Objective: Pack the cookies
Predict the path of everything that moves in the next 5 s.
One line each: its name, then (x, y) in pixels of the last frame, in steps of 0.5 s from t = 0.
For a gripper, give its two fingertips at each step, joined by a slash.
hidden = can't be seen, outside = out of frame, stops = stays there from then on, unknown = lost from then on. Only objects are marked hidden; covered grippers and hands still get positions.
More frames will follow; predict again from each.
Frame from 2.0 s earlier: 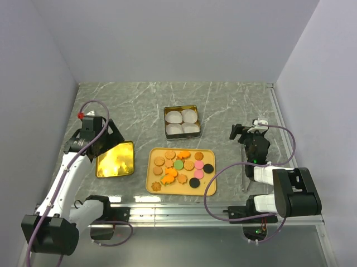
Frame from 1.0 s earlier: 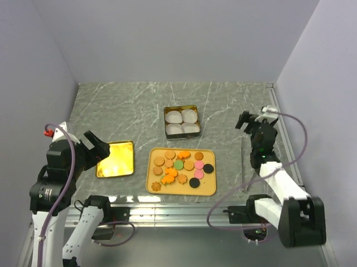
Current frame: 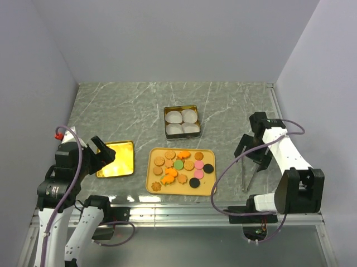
metal tongs: (250, 165) (250, 165) (242, 148) (228, 134) (226, 133) (226, 133) (226, 133) (226, 133) (226, 133) (228, 135) (225, 116)
robot's left gripper: (95, 162)/(114, 151) (95, 161)/(114, 151) (92, 158)/(111, 147) (92, 156)/(111, 144) (89, 157)/(108, 144) (89, 158)/(107, 145) (90, 157)/(108, 145) (90, 157)/(108, 145) (90, 157)/(109, 145) (91, 157)/(110, 145) (93, 159)/(112, 147)
robot's right gripper: (238, 162)/(257, 171) (238, 164)/(247, 168) (239, 148)/(239, 148) (219, 133)/(222, 133) (214, 123)/(231, 123) (217, 149)/(235, 151) (213, 149)/(230, 153) (215, 141)/(230, 145) (219, 136)/(234, 140) (222, 137)/(231, 139) (221, 118)/(232, 121)

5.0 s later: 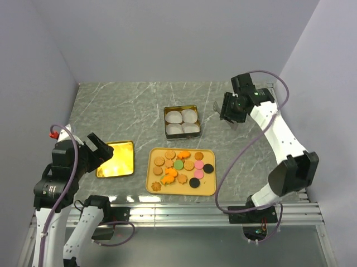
metal tongs: (225, 115) (221, 137) (204, 160) (196, 168) (192, 168) (190, 168) (189, 169) (187, 160) (185, 136) (185, 111) (183, 112)
green round cookie: (178, 165) (178, 165) (178, 165) (178, 165) (178, 165) (177, 165) (175, 164) (172, 153) (171, 128) (172, 104) (173, 108)
robot's left gripper: (94, 159)/(112, 147) (97, 158)/(115, 147) (100, 155)/(117, 145) (102, 154)/(120, 144) (103, 154)/(120, 144) (103, 154)/(120, 144) (103, 154)/(120, 144) (103, 154)/(120, 144) (104, 154)/(121, 144) (105, 153)/(123, 144) (109, 154)/(126, 146)
robot's right gripper: (222, 119)/(232, 121) (216, 139)/(226, 140) (201, 167)/(212, 165) (191, 174)/(201, 171) (189, 174)/(199, 171) (187, 174)/(196, 171) (188, 173)/(193, 171) (187, 169)/(191, 168) (178, 142)/(182, 141) (185, 113)/(189, 113) (181, 115)/(184, 115)

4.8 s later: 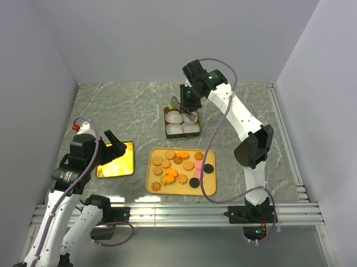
metal tongs: (184, 110) (182, 116) (182, 116) (183, 116) (183, 117) (186, 142) (183, 169) (175, 177) (171, 177) (168, 176) (167, 175)
green round cookie: (172, 105) (173, 113) (174, 114) stops
robot's right gripper: (181, 113)/(184, 113) (180, 120)/(183, 120) (179, 124)/(184, 124) (179, 124)/(189, 125) (180, 118)/(190, 118) (182, 150)/(192, 147) (184, 177)/(193, 172) (173, 183)/(182, 177) (169, 181)/(177, 175) stops

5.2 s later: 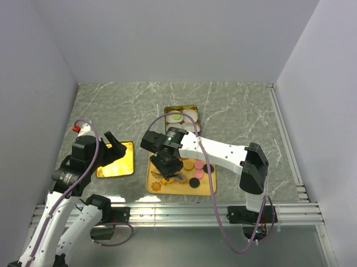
metal tongs: (167, 175) (163, 162) (182, 126) (193, 111) (195, 113) (195, 114) (195, 115) (195, 129) (195, 152) (197, 160) (192, 161)
small round orange cookie: (156, 171) (150, 156) (173, 118) (186, 104) (189, 108) (190, 111) (190, 114) hidden hidden (190, 115) (190, 115)
robot's right gripper: (168, 180)/(175, 175) (163, 166)/(170, 162) (182, 128)/(189, 127) (192, 115)/(198, 115) (194, 117)/(200, 117) (194, 118)/(202, 117) (194, 117)/(203, 117) (192, 122)/(202, 121) (193, 155)/(203, 152) (196, 164)/(207, 161) (191, 166)/(203, 162)

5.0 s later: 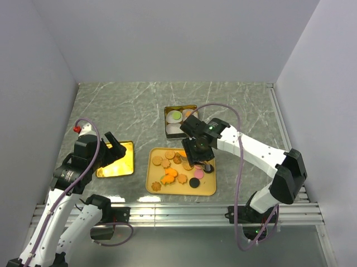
metal tongs: (192, 161) (190, 161) (189, 160) (187, 160) (184, 158) (176, 134) (180, 124) (183, 126) stops
orange fish-shaped cookie: (182, 154) (181, 154) (180, 153) (178, 152) (175, 151) (166, 126) (171, 116) (175, 120) (176, 122) (174, 131) (174, 131)
robot's right gripper: (191, 166)/(203, 162) (189, 166)/(200, 162) (189, 166)/(197, 163) (189, 165)/(197, 163) (183, 162)/(190, 159) (172, 140)/(180, 138) (181, 123)/(189, 123) (181, 133)/(189, 132) (181, 131)/(190, 130) (180, 131)/(190, 130) (182, 130)/(192, 129)

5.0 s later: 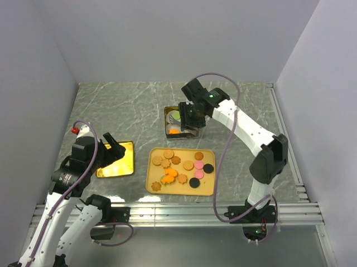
metal tongs: (183, 126) (202, 149) (199, 169) (198, 172) (197, 174) (194, 169) (185, 147) (192, 125) (195, 128) stops
round tan biscuit: (189, 165) (189, 165) (189, 165) (189, 165) (189, 165) (185, 160) (175, 137) (185, 116) (190, 121) hidden hidden
robot's right gripper: (182, 130)/(192, 129) (200, 153)/(210, 152) (197, 174)/(207, 172) (196, 178)/(206, 174) (195, 178)/(205, 175) (195, 176)/(203, 174) (181, 150)/(189, 147) (191, 126)/(199, 125) (194, 134)/(202, 133) stops

